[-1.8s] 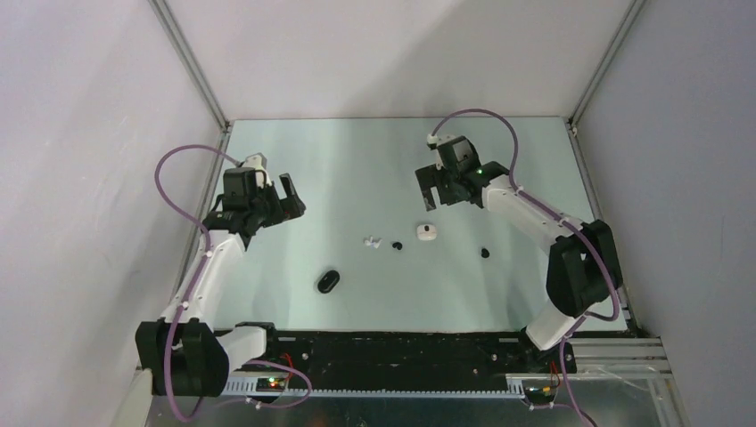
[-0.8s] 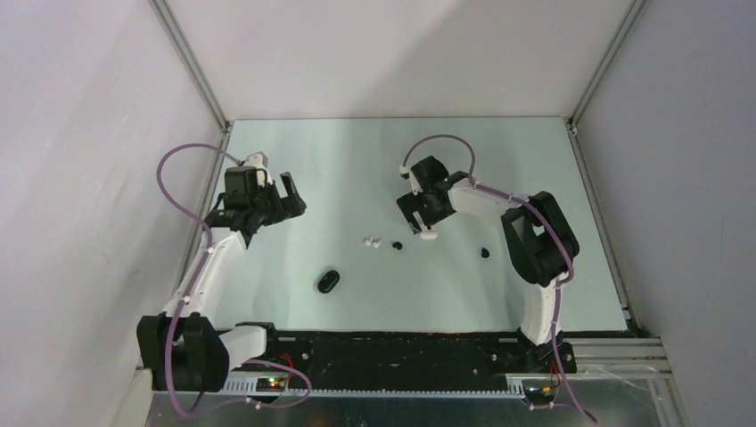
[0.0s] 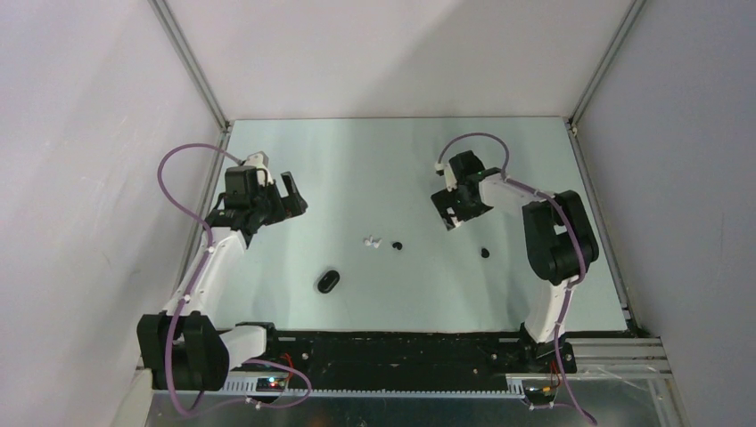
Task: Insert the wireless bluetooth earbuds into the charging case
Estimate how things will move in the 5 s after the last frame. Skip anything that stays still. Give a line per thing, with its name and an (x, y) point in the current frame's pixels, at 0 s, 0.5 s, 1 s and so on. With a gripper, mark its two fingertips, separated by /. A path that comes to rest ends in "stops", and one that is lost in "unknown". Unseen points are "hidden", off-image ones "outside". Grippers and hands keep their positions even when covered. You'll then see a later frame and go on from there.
white charging case: (456, 221) (463, 216) (463, 215) (461, 215) (460, 216) (461, 214) (453, 209) (406, 177) (385, 167) (382, 168) (379, 171)
robot's left gripper: (275, 213)/(305, 204) (276, 213)/(305, 204) (280, 213)/(309, 205) (281, 213)/(310, 204) (282, 213)/(310, 205) (282, 213)/(310, 205) (292, 206)/(319, 199) (349, 157)/(367, 161) (370, 162)/(379, 167) (377, 164)/(381, 166) (378, 165)/(380, 167)
robot's right gripper: (450, 228)/(475, 215) (461, 225)/(485, 215) (450, 215)/(468, 207) (449, 216)/(465, 208) (451, 220)/(467, 211) (456, 218)/(467, 211) (449, 215)/(459, 207) (402, 177)/(411, 164) (384, 177)/(392, 162) (378, 176)/(386, 160) (380, 190)/(392, 160)

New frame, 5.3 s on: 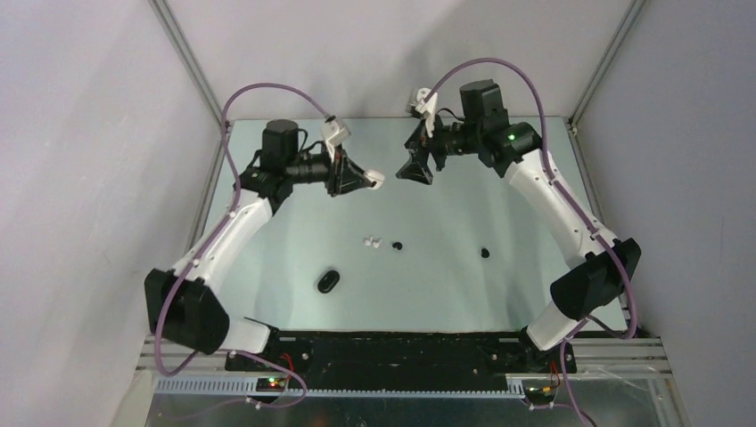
white charging case: (373, 178) (368, 182) (369, 184) (368, 185) (367, 185) (367, 183) (370, 181) (371, 177) (359, 169) (335, 154) (327, 152)
robot's left gripper: (370, 177)/(372, 181) (365, 182)/(366, 189) (366, 183)/(367, 190) (365, 181)/(368, 195) (366, 183)/(369, 197) (368, 186)/(369, 191) (369, 185)/(370, 190) (369, 183)/(370, 189) (359, 177)/(361, 182) (337, 164)/(341, 166) (328, 160)/(332, 161)
robot's right gripper: (396, 175)/(403, 148) (379, 202)/(379, 180) (372, 192)/(372, 184) (375, 192)/(375, 184) (373, 192)/(374, 184) (372, 192)/(374, 179) (380, 171)/(385, 157) (382, 166)/(389, 152) (408, 188)/(412, 175) (395, 228)/(394, 219) (377, 224)/(376, 217)

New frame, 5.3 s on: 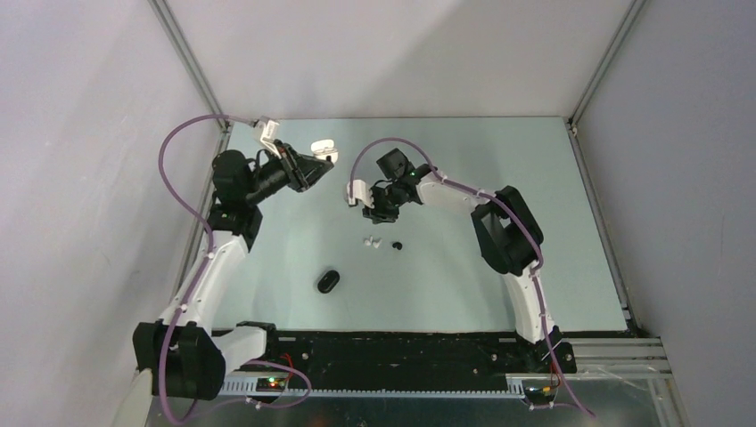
white charging case: (324, 151) (324, 155) (325, 157) (327, 159) (327, 159) (326, 163) (329, 164) (335, 161) (353, 150) (362, 151) (371, 152)
white earbud: (367, 242) (367, 242) (367, 243) (367, 245) (366, 248) (366, 250) (369, 242) (375, 222) (386, 175) hidden hidden
robot's left gripper: (328, 161)/(331, 162) (327, 164)/(330, 165) (329, 167)/(332, 169) (330, 168)/(333, 170) (330, 169)/(334, 170) (330, 174)/(333, 176) (329, 176)/(333, 178) (330, 176)/(333, 178) (355, 161)/(358, 163) (374, 163)/(377, 167) (377, 163)/(380, 168)
robot's right gripper: (373, 223)/(372, 214) (368, 228)/(366, 219) (368, 233)/(367, 224) (370, 245)/(368, 237) (369, 249)/(367, 241) (370, 255)/(368, 247) (368, 255)/(366, 248) (368, 252)/(367, 249) (390, 175)/(391, 170) (382, 149)/(384, 144) (382, 147)/(383, 142)

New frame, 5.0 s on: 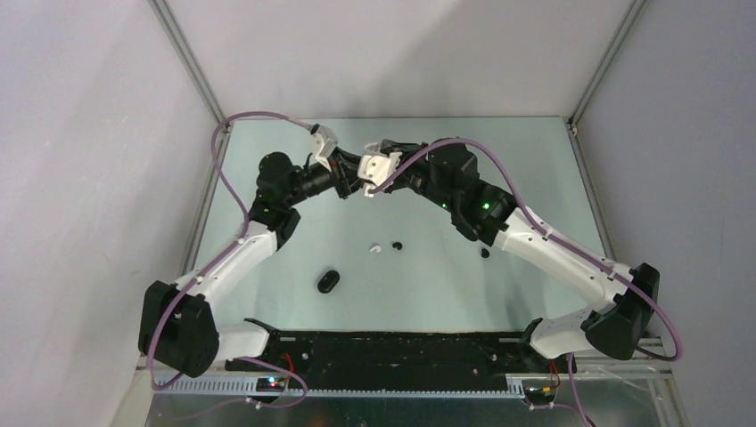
robot's right gripper: (382, 147)/(383, 142) (379, 148)/(380, 143) (374, 151)/(375, 146) (372, 151)/(372, 146) (372, 152)/(372, 147) (371, 153)/(372, 148) (371, 154)/(372, 149) (370, 152)/(370, 147) (368, 150)/(369, 145) (365, 154)/(365, 150) (365, 154)/(365, 150)

